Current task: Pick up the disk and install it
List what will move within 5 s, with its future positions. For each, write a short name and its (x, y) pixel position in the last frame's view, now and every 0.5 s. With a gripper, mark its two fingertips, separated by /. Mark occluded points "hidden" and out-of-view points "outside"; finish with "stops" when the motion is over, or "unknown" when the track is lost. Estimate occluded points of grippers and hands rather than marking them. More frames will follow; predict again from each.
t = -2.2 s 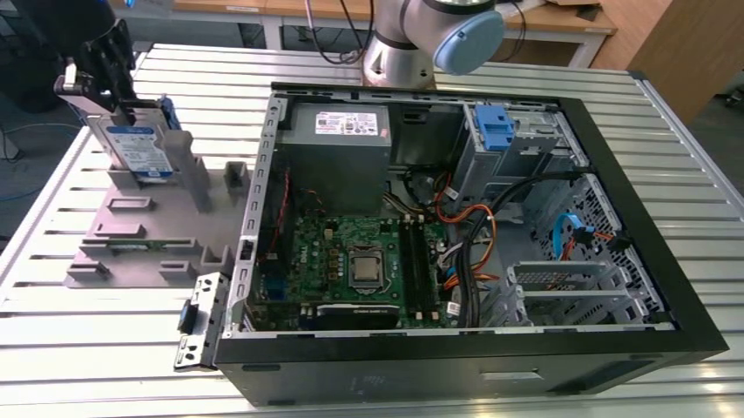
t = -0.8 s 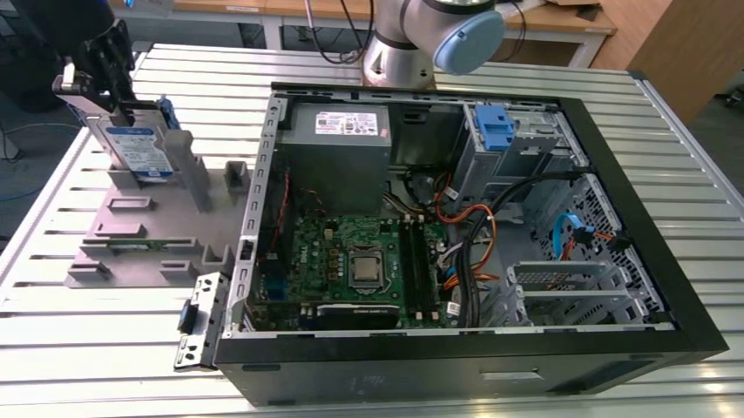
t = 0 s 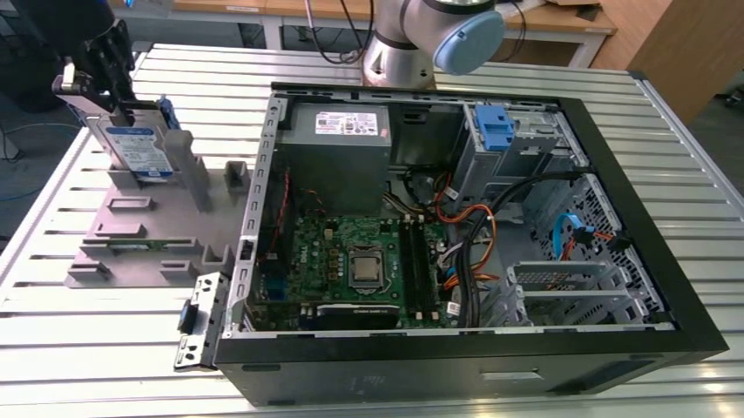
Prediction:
black robot gripper: (122, 125)/(128, 115) (121, 124)/(127, 114) (120, 122)/(126, 111) (120, 122)/(126, 111) (119, 121)/(125, 111) (119, 120)/(125, 110) (118, 119)/(124, 109) (118, 118)/(123, 107) (117, 116)/(122, 106) stops

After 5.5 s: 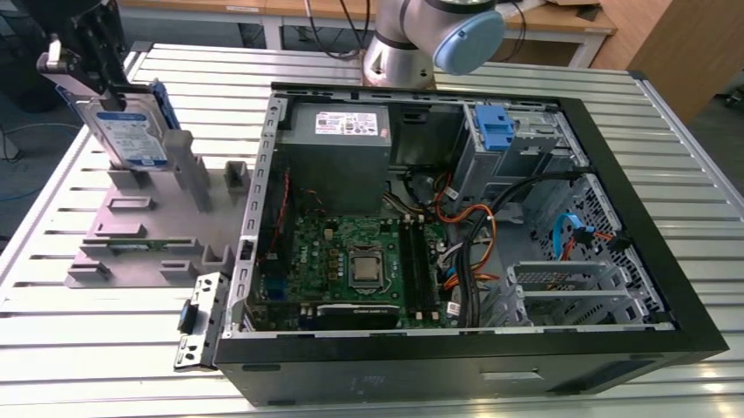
hard disk in blue caddy: (129, 129) (128, 127) (127, 125) (127, 124) (124, 120) (123, 118) (123, 117) (123, 117) (122, 116) (120, 111) (116, 105)
black robot gripper: (113, 110)/(119, 100) (111, 107)/(116, 97) (109, 104)/(114, 94) (108, 103)/(114, 93) (106, 99)/(112, 89) (105, 97)/(111, 86) (105, 96)/(110, 86) (104, 96)/(110, 86) (104, 95)/(109, 85) (101, 90)/(106, 79) (97, 83)/(103, 72)

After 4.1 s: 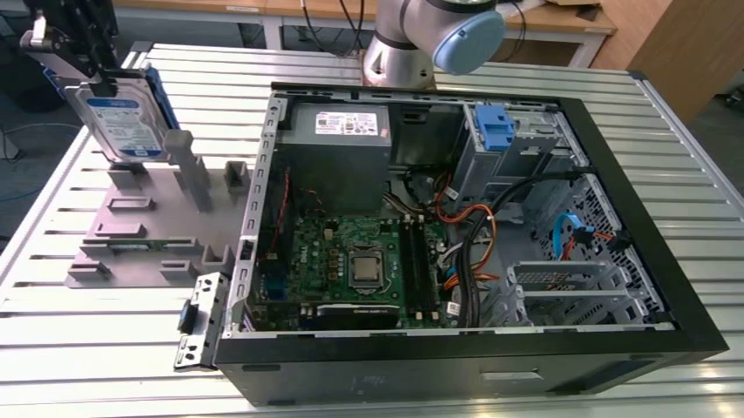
hard disk in blue caddy: (122, 116) (119, 110) (116, 103) (115, 102) (114, 101) (114, 100) (114, 99) (113, 97) (111, 94) stops
black robot gripper: (103, 95)/(109, 85) (100, 88)/(106, 78) (96, 82)/(102, 71) (95, 80)/(101, 70) (94, 78)/(100, 68) (93, 76)/(99, 66) (93, 76)/(99, 65) (91, 73)/(97, 63) (90, 70)/(95, 60) (88, 67)/(93, 57) (86, 64)/(91, 53)

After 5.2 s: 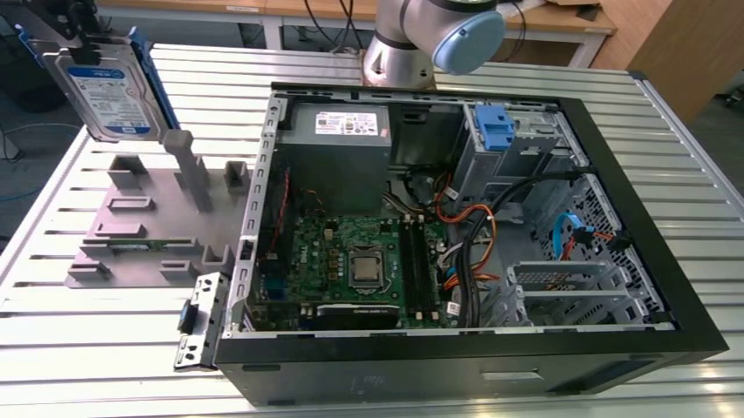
hard disk in blue caddy: (108, 88) (107, 86) (105, 84) (103, 81) (100, 77) (96, 69) (91, 59) (88, 55) (86, 51) (84, 48) (82, 44)
black robot gripper: (85, 63)/(91, 52) (83, 60)/(90, 50) (82, 57)/(88, 47) (80, 55)/(87, 44) (77, 49)/(84, 39) (72, 39)/(79, 29) (66, 28)/(73, 17) (63, 23)/(70, 13) (60, 18)/(67, 9) (57, 13)/(64, 5) (54, 8)/(61, 1)

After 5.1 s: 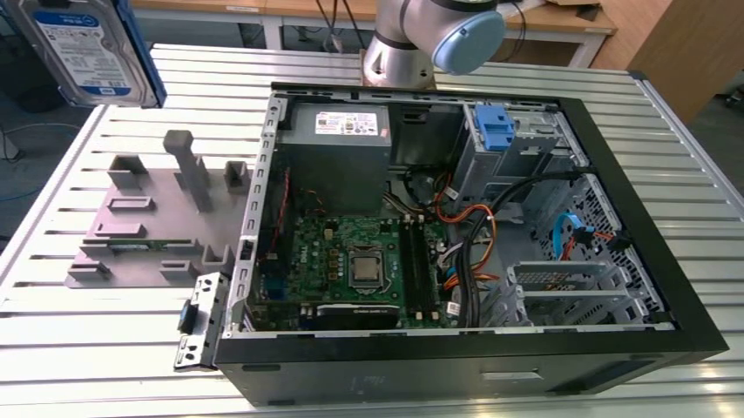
hard disk in blue caddy: (81, 43) (78, 35) (74, 27) (71, 21) (69, 18) (67, 14) (65, 10) (62, 6) stops

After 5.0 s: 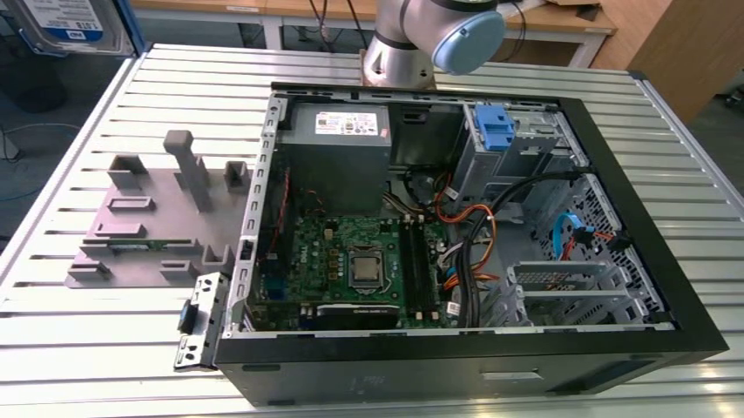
hard disk in blue caddy: (59, 2) (58, 1) (57, 0) (57, 0) (61, 0) (66, 0) (70, 0) (74, 0) (79, 0) (86, 0) (91, 0)

